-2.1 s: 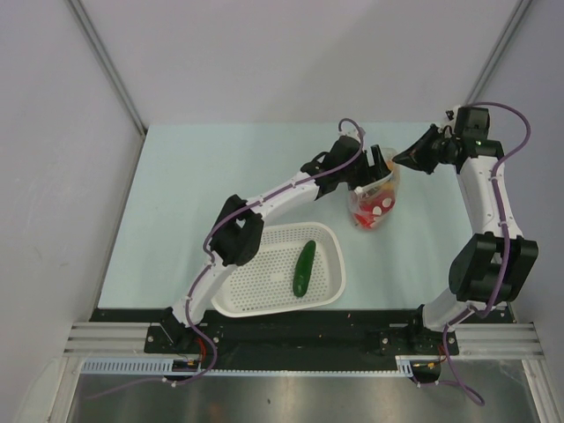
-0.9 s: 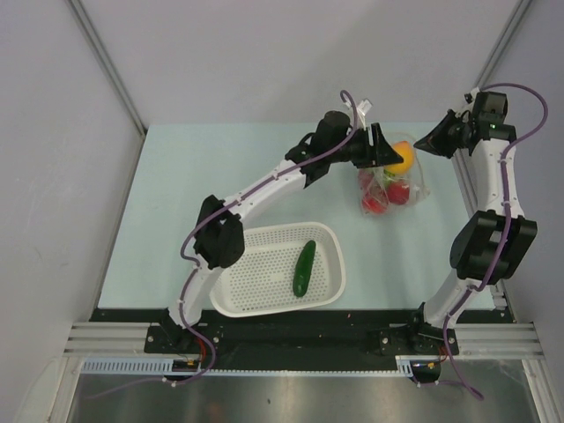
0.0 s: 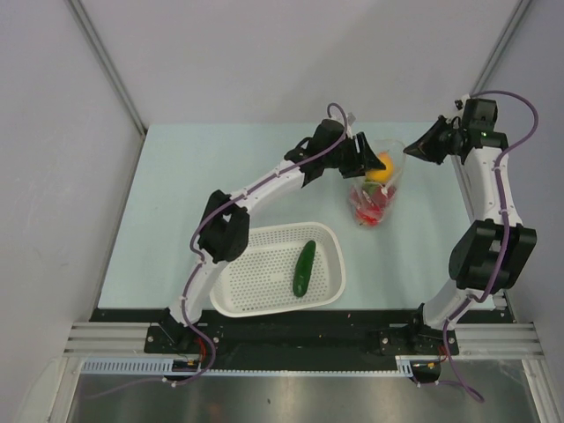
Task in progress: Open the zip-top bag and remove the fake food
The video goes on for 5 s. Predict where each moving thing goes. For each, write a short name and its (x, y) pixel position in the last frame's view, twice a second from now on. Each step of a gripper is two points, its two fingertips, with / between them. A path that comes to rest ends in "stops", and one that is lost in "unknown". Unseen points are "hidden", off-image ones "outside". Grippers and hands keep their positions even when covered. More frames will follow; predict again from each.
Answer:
clear zip-top bag: (375, 182) (369, 177) (365, 180) (365, 181) (364, 180) (366, 184) stops
orange fruit: (378, 167) (368, 160) (373, 170) (373, 171) (373, 171) (375, 173) (377, 172) (363, 186) (326, 223) (315, 264) (309, 276)
small red pomegranate: (382, 197) (371, 195) (368, 194) (367, 195) (367, 194) (368, 198) (370, 198) (374, 197) stops
bumpy green fruit: (372, 189) (361, 182) (360, 181) (360, 182) (360, 181) (364, 184) (367, 185) (369, 183) (372, 180) stops
red grape bunch: (360, 200) (350, 196) (347, 193) (347, 194) (347, 193) (349, 196) (350, 197) (353, 197) stops
large red tomato: (368, 212) (357, 210) (352, 207) (352, 208) (351, 208) (353, 211) (355, 211) (357, 211) stops
robot's left gripper: (370, 172)/(383, 167) (356, 163)/(377, 163) (369, 156)/(377, 158) (373, 148)/(380, 150) (362, 164)/(376, 164) (359, 175)/(380, 171) (370, 173)/(380, 171) (367, 158)/(381, 158) (311, 192)/(326, 196) (303, 258)/(319, 263) (341, 220)/(352, 225)
robot's right gripper: (406, 151)/(406, 151) (401, 149)/(401, 149) (400, 151)/(400, 151) (395, 153)/(395, 153) (394, 152)/(394, 152) (393, 155)/(393, 155) (394, 158)/(394, 158) (398, 154)/(398, 154) (399, 149)/(399, 149) (397, 149)/(397, 149) (394, 151)/(394, 151)

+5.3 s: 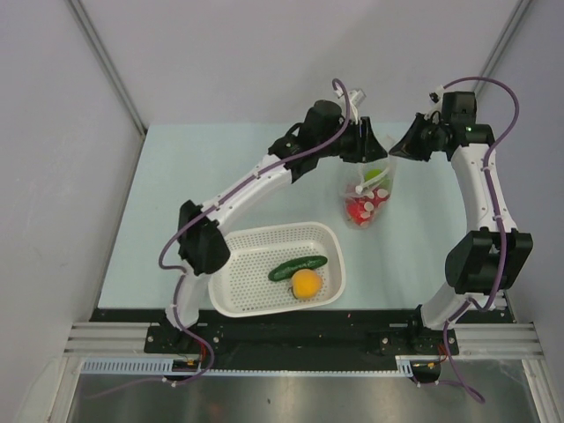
small red pomegranate: (375, 197) (375, 198) (374, 200) (373, 199) (369, 180) (349, 175) (298, 226) (280, 271) (253, 269) (238, 265) (239, 267)
smooth green apple: (380, 187) hidden hidden hidden hidden (380, 200) stops
large red tomato: (360, 211) (360, 213) (360, 216) (362, 219) (363, 219) stops
robot's left gripper: (375, 154)/(386, 154) (368, 181)/(382, 180) (356, 193)/(379, 194) (364, 203)/(383, 204) (365, 197)/(379, 197) (348, 147)/(364, 148) (283, 232)/(299, 237) (267, 266)/(289, 271) (304, 222)/(322, 229) (372, 169)/(378, 171) (373, 191)/(381, 191)
robot's right gripper: (391, 152)/(391, 152) (388, 154)/(388, 154) (385, 155)/(385, 155) (381, 162)/(381, 162) (386, 163)/(386, 163) (402, 158)/(402, 158) (402, 153)/(402, 153) (395, 153)/(395, 153) (389, 154)/(389, 154) (387, 157)/(387, 157) (385, 158)/(385, 158)

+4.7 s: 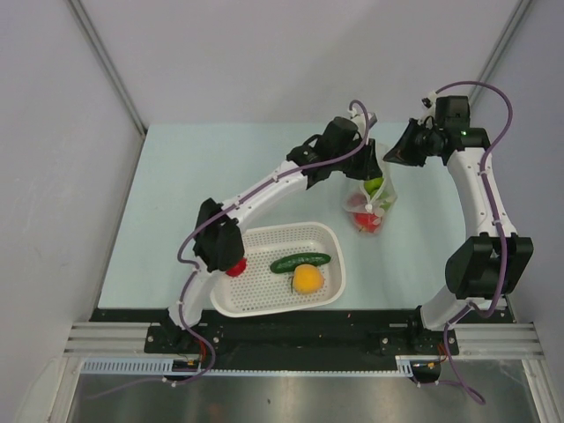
dark green cucumber: (300, 262) (300, 262) (300, 262) (300, 262) (300, 262) (300, 262) (299, 261) (296, 258) (291, 253) stops
small red pomegranate: (234, 264) (241, 269) (246, 274) stops
bumpy green fruit: (373, 183) (370, 186) (368, 189) (368, 189) (368, 188) (366, 181) (348, 183) (289, 257) (275, 281) stops
smooth green apple: (382, 199) (380, 199) (376, 203) (378, 202) (377, 197) (373, 188) (371, 185) (368, 184) stops
robot's left gripper: (376, 174)/(381, 175) (370, 196)/(380, 196) (362, 197)/(382, 196) (365, 198)/(383, 193) (369, 197)/(380, 195) (368, 180)/(380, 180) (341, 167)/(353, 169) (279, 253)/(290, 258) (266, 266)/(290, 277) (324, 212)/(330, 214) (362, 186)/(369, 187)
robot's right gripper: (385, 159)/(385, 159) (385, 157)/(385, 157) (382, 161)/(382, 161) (381, 165)/(381, 165) (384, 166)/(384, 166) (390, 168)/(390, 168) (396, 167)/(396, 167) (394, 168)/(394, 168) (389, 169)/(389, 169) (383, 171)/(383, 171) (383, 169)/(383, 169)

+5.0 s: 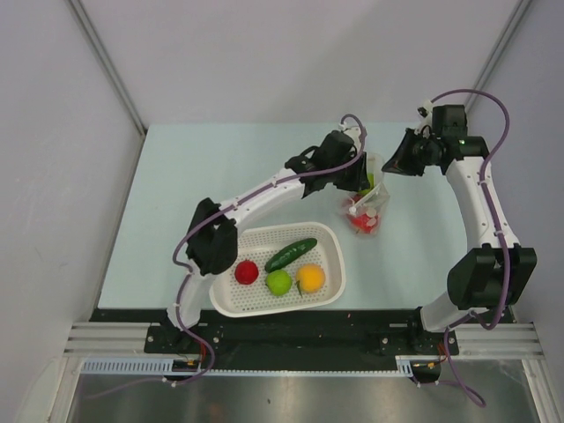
clear zip-top bag: (365, 196) (363, 197) (364, 200) (367, 203) (370, 204) (370, 203) (369, 201) (368, 200) (371, 205) (371, 210) (372, 213)
red grape bunch: (355, 209) (355, 214) (358, 221) (360, 222) (365, 222) (364, 220) (363, 218) (361, 216) (363, 219) stops
large red tomato: (364, 220) (364, 222) (367, 225) (372, 224) (376, 222) (376, 220) (376, 217) (376, 214) (379, 221) stops
robot's left gripper: (361, 185)/(369, 186) (357, 204)/(370, 207) (352, 213)/(372, 218) (359, 219)/(380, 222) (361, 219)/(382, 220) (355, 215)/(378, 213) (369, 210)/(374, 210) (350, 208)/(364, 208) (350, 213)/(361, 213) (351, 230)/(364, 228) (359, 230)/(364, 229)

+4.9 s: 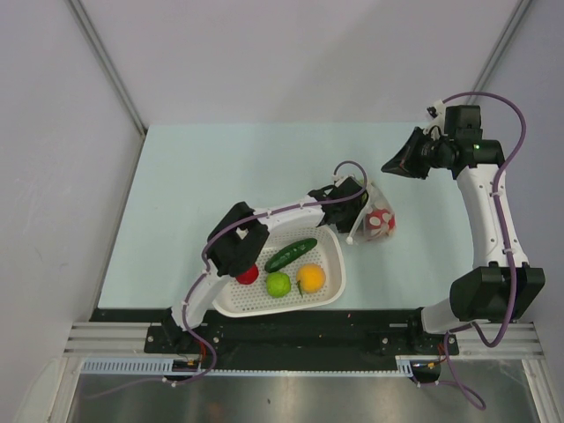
dark green cucumber: (290, 254) (290, 254) (290, 254) (290, 254) (290, 254) (290, 254) (298, 252) (299, 258) stops
smooth green apple: (358, 192) (357, 191) hidden (362, 193) (367, 197) (370, 199) (368, 200) (368, 200) (366, 203) (368, 208) (369, 211)
red grape bunch: (361, 222) hidden hidden (357, 213) (361, 205) (319, 201) (281, 254) (254, 252) stops
large red tomato: (380, 222) (380, 221) (380, 221) (383, 222) (386, 220) (386, 218) (385, 218) (384, 218) (381, 224) (380, 230) (378, 235)
robot's left gripper: (356, 231)/(365, 229) (361, 229)/(361, 229) (361, 225)/(361, 225) (360, 218)/(360, 218) (360, 204)/(360, 204) (320, 195)/(320, 195) (279, 261)/(279, 261) (300, 240)/(312, 244) (364, 212)/(370, 213) (366, 212)/(378, 213) (364, 229)/(381, 232)
robot's right gripper: (383, 169)/(383, 169) (367, 187)/(373, 190) (359, 187)/(368, 193) (364, 192)/(364, 192) (377, 191)/(377, 191) (387, 191)/(387, 191) (384, 192)/(384, 192) (382, 194)/(382, 194) (373, 190)/(373, 190) (377, 181)/(377, 181) (378, 183)/(378, 183)

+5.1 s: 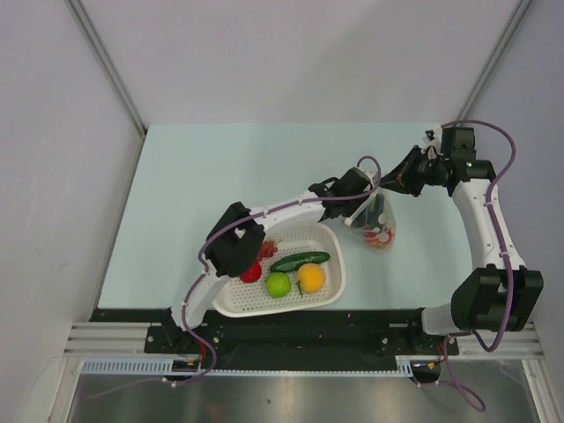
clear zip-top bag: (371, 216) (371, 217) (374, 218) (369, 219) (358, 214) (369, 200) (372, 193) (371, 193) (369, 195) (369, 196) (369, 200)
small red pomegranate: (249, 271) (249, 271) (249, 271) (249, 271) (249, 271) (249, 271) (249, 271) (249, 271) (236, 269) stops
smooth green apple: (369, 211) (373, 212) (374, 212) (364, 214) (351, 215) (372, 205) (371, 200) (367, 194) (366, 194) (367, 198) (367, 199)
large red tomato: (378, 235) (378, 235) (377, 231) (365, 224) (358, 199) (355, 187) (324, 198) (275, 256) (283, 248) (290, 243) (275, 267)
robot's left gripper: (363, 228)/(382, 231) (365, 231)/(389, 232) (369, 229)/(390, 230) (355, 220)/(376, 225) (349, 199)/(370, 203) (356, 181)/(377, 183) (316, 183)/(337, 190) (265, 254)/(286, 259) (263, 251)/(284, 256) (282, 236)/(303, 240) (266, 250)/(293, 257)

